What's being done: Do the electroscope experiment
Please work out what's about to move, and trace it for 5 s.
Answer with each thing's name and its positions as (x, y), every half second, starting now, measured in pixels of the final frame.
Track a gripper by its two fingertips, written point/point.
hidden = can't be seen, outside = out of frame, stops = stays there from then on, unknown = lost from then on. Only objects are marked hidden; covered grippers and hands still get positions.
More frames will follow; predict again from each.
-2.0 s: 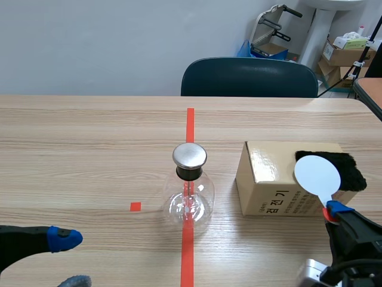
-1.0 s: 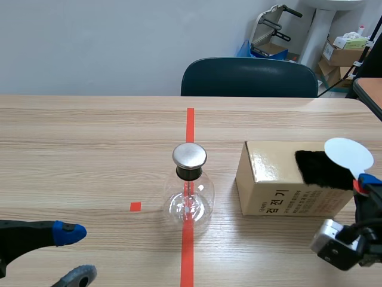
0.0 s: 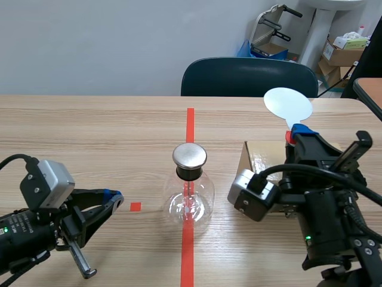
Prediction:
white paddle with red-taped handle: (289, 109) (270, 119) (257, 126) (257, 126) (257, 126) (257, 126) (257, 126) (257, 126) (257, 126) (257, 126) (207, 134)
robot's left gripper: (121, 197)/(121, 197) (143, 223)/(143, 223) stops
robot's right gripper: (296, 134)/(296, 133) (270, 146)/(270, 145) (262, 149)/(262, 149) (262, 149)/(262, 149) (262, 149)/(262, 149) (262, 149)/(262, 149) (262, 149)/(262, 149) (262, 149)/(262, 149) (262, 149)/(262, 149) (262, 149)/(262, 149) (216, 159)/(216, 158)

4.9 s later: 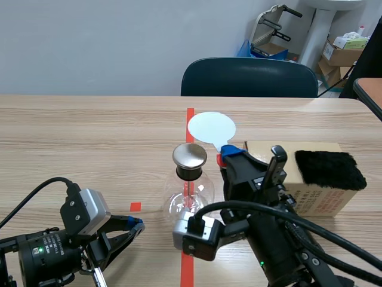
white paddle with red-taped handle: (214, 132) (187, 142) (184, 148) (228, 136) (257, 131) (231, 137) (184, 147) (184, 147) (215, 136) (279, 131) (283, 131)
robot's right gripper: (225, 156)/(225, 156) (200, 166)/(200, 165) (198, 171)/(198, 170) (238, 157)/(238, 156) (269, 154)/(269, 153) (233, 158)/(233, 158) (198, 170)/(198, 170) (198, 171)/(198, 170) (226, 160)/(226, 159) (279, 154)/(279, 153) (285, 154)/(285, 153)

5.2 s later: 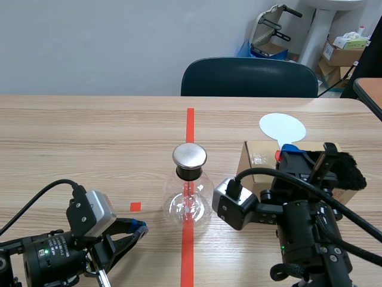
white paddle with red-taped handle: (283, 131) (283, 131) (283, 131) (283, 131) (270, 131) (240, 133) (213, 139) (191, 144) stops
robot's right gripper: (285, 154)/(285, 153) (285, 154)/(285, 153) (285, 154)/(285, 153) (285, 154)/(285, 153) (285, 154)/(285, 153) (234, 158)/(234, 157) (204, 168)/(204, 167) stops

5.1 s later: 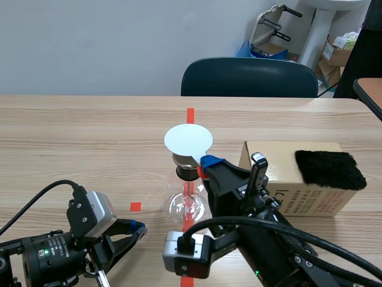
white paddle with red-taped handle: (191, 144) (191, 144) (191, 144) (191, 144) (229, 138) (267, 132) (242, 136) (201, 143) (181, 148) (180, 149) (239, 133)
robot's right gripper: (203, 168)/(204, 167) (203, 168)/(204, 167) (203, 168)/(204, 167) (203, 168)/(204, 167) (215, 163)/(215, 163) (269, 154)/(269, 153) (268, 154)/(268, 153) (214, 164)/(214, 163) (195, 172)/(195, 171) (194, 172)/(194, 172) (244, 156)/(244, 155)

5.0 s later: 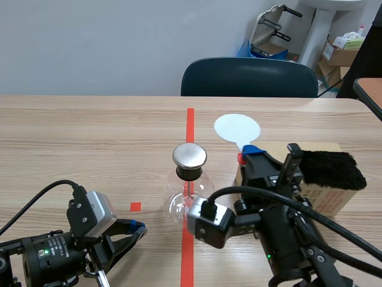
white paddle with red-taped handle: (239, 133) (293, 132) (249, 137) (204, 141) (186, 146) (197, 144) (246, 133) (259, 132) (271, 131) (276, 131) (276, 131)
robot's right gripper: (244, 156)/(244, 155) (293, 155)/(293, 154) (257, 154)/(257, 154) (213, 164)/(213, 163) (198, 171)/(198, 170) (204, 168)/(204, 167) (261, 154)/(261, 154) (279, 154)/(279, 153) stops

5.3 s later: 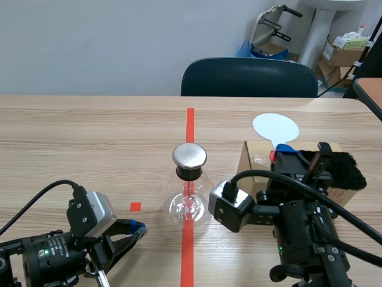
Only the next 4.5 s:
white paddle with red-taped handle: (276, 131) (279, 129) (284, 135) (285, 155) (279, 171) (278, 173) stops
robot's left gripper: (144, 228)/(144, 228) (144, 228)/(144, 228) (126, 227)/(126, 227) (83, 241)/(83, 241) (39, 244)/(39, 244) (34, 241)/(29, 261) (6, 233)/outside outside stops
robot's right gripper: (279, 154)/(279, 153) (279, 154)/(279, 153) (289, 164)/(289, 163) (290, 189)/(290, 188) (287, 194)/(287, 193) (286, 194)/(286, 193) (278, 212)/(294, 171) stops

